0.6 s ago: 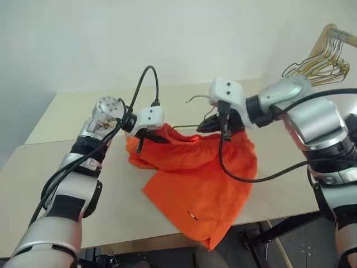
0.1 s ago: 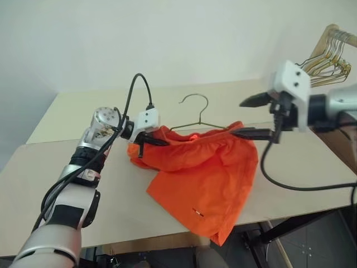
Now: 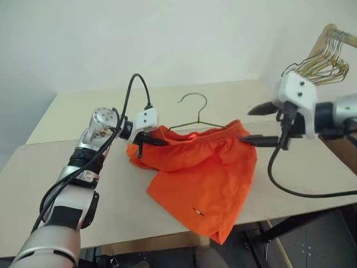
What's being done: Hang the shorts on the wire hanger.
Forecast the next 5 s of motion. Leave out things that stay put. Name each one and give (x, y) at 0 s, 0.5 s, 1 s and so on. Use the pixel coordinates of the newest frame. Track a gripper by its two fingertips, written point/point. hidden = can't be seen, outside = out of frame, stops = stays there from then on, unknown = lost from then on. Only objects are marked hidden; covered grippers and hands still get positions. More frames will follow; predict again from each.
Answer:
orange shorts: (200, 173) (201, 176) (203, 178) (204, 179) (203, 178) (208, 174) (219, 168) (271, 161) (324, 162) (330, 167) (332, 170)
wire hanger: (198, 120) (200, 122) (202, 124) (205, 123) (208, 121) (231, 119) (266, 118) (300, 117) hidden hidden hidden
left gripper: (168, 144)/(167, 142) (169, 146)/(168, 143) (171, 146)/(170, 144) (171, 148)/(170, 145) (172, 137)/(170, 119) (177, 111)/(169, 89) (185, 84)/(168, 68) (200, 80)/(181, 63) (212, 93)/(196, 71) (210, 94)/(193, 72) (203, 97)/(187, 75)
right gripper: (239, 139)/(248, 114) (232, 145)/(237, 132) (228, 150)/(229, 147) (228, 154)/(230, 152) (225, 158)/(227, 156) (236, 159)/(237, 156) (255, 157)/(256, 154) (277, 157)/(279, 155) outside outside outside

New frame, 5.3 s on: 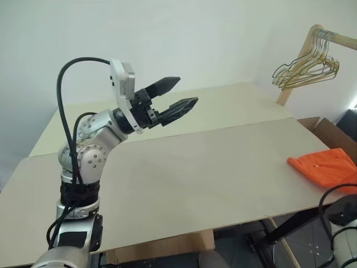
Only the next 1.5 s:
orange shorts: (332, 170) (343, 181) hidden hidden
left gripper: (198, 98)/(181, 78) (187, 103)/(167, 84) (177, 126)/(160, 106) (167, 149)/(153, 127)

